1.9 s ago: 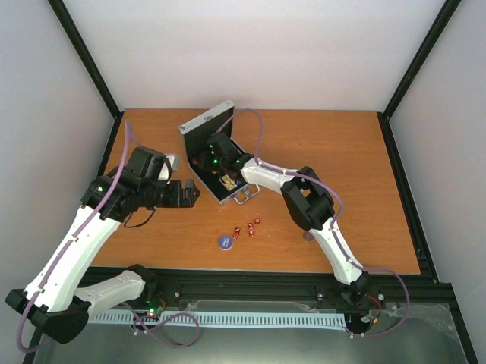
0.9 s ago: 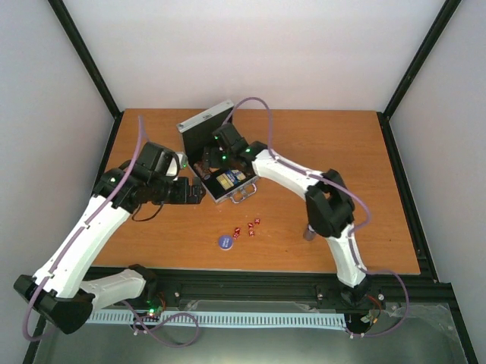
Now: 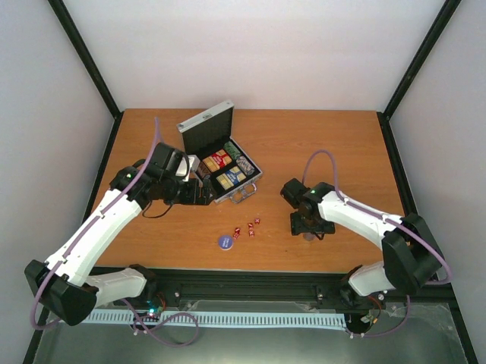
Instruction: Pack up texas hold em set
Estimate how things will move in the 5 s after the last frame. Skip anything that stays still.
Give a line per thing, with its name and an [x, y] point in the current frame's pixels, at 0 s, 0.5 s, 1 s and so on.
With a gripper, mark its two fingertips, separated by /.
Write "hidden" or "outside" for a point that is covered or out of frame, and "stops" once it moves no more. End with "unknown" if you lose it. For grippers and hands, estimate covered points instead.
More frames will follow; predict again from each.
purple chip stack: [309, 233] [309, 233] [290, 204] [246, 182] [214, 178] [211, 181] hidden [210, 184] stops
robot's left gripper: [189, 195]/[216, 195] [188, 195]/[215, 195] [187, 196]/[214, 196] [182, 191]/[210, 192] [178, 192]/[207, 193] [178, 193]/[207, 194] [178, 194]/[207, 194] [178, 195]/[207, 195] [179, 199]/[207, 199] stops
robot's right gripper: [300, 230]/[325, 229] [303, 230]/[316, 230] [288, 203]/[299, 204] [243, 179]/[252, 182] [213, 175]/[221, 177] [209, 178]/[217, 181] [201, 179]/[217, 182] [211, 177]/[233, 177] [258, 218]/[275, 211] [255, 223]/[269, 218] [257, 222]/[260, 221]

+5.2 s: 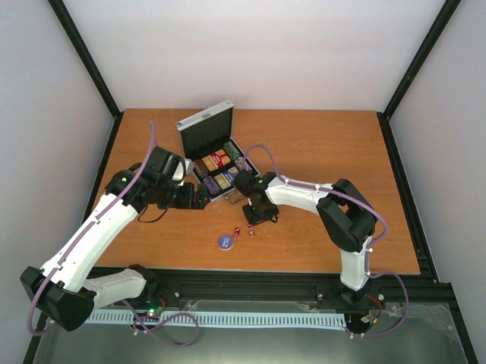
robot's right gripper: [257, 220]/[260, 219] [233, 172]/[236, 171] [224, 167]/[227, 167] [226, 168]/[229, 167] [225, 167]/[231, 165] [235, 184]/[251, 177] [246, 231]/[261, 223] [244, 229]/[255, 223] [248, 228]/[251, 226] [232, 200]/[236, 199] [220, 173]/[223, 172]

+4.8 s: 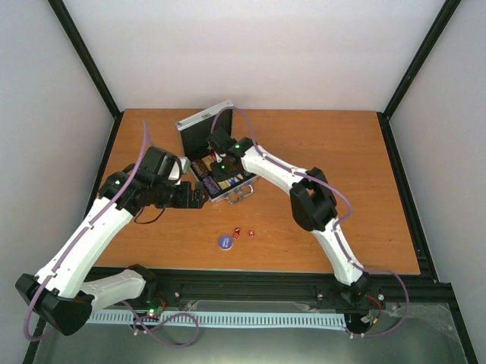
robot's right gripper: [220, 175]/[223, 174] [217, 170]/[220, 169] [222, 171]/[225, 169] [222, 170]/[230, 166] [226, 170]/[238, 164] [251, 229]/[262, 222] [245, 236]/[256, 230] [250, 237]/[254, 235] [238, 210]/[242, 208] [222, 170]/[225, 169] [217, 174]/[220, 172]

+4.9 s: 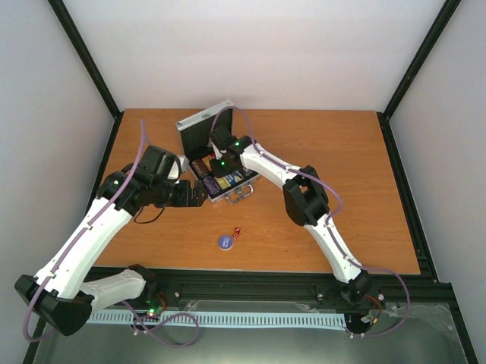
robot's right gripper: [217, 173]/[220, 172] [220, 171]/[224, 169] [218, 169]/[225, 165] [236, 210]/[247, 203] [233, 230]/[245, 223] [234, 232]/[244, 226] [237, 229]/[240, 227] [224, 189]/[228, 187] [216, 169]/[219, 168] [215, 171]/[218, 170] [214, 170]/[223, 166]

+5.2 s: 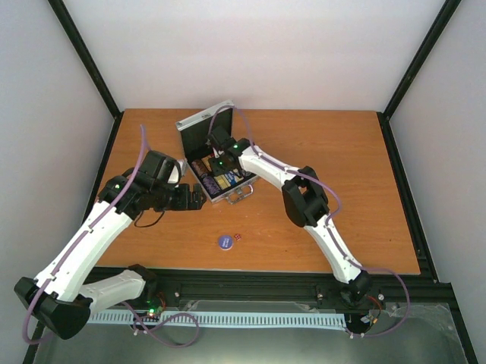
robot's right gripper: [214, 169]/[223, 166] [223, 203]/[246, 190] [230, 232]/[248, 220] [233, 235]/[246, 225] [235, 235]/[244, 229] [240, 235]/[243, 233] [230, 213]/[233, 211] [217, 176]/[220, 174] [212, 173]/[215, 172] [211, 170]/[216, 168] [211, 172]/[220, 168]

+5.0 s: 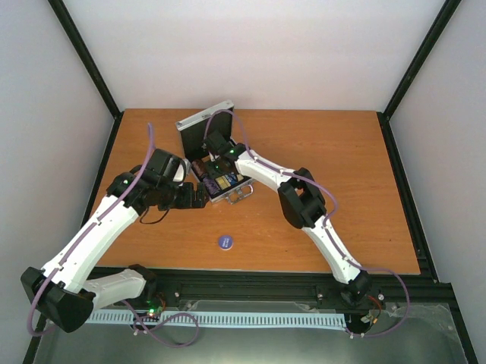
blue blind button stack: [226, 242] [226, 242] hidden hidden hidden hidden hidden hidden hidden hidden [226, 176]
robot's left gripper: [180, 200]/[208, 197] [182, 189]/[210, 187] [177, 184]/[205, 182] [174, 189]/[202, 187] [174, 191]/[202, 189] [174, 193]/[202, 191] [173, 193]/[201, 191] [172, 192]/[201, 190] [172, 192]/[201, 190] [165, 145]/[197, 141] [172, 104]/[180, 100]
robot's right gripper: [211, 171]/[219, 168] [214, 181]/[239, 169] [216, 246]/[237, 228] [219, 252]/[237, 236] [219, 249]/[232, 237] [222, 245]/[232, 236] [219, 207]/[230, 200] [218, 175]/[229, 169] [219, 179]/[232, 173] [219, 177]/[243, 167] [256, 165]/[280, 159]

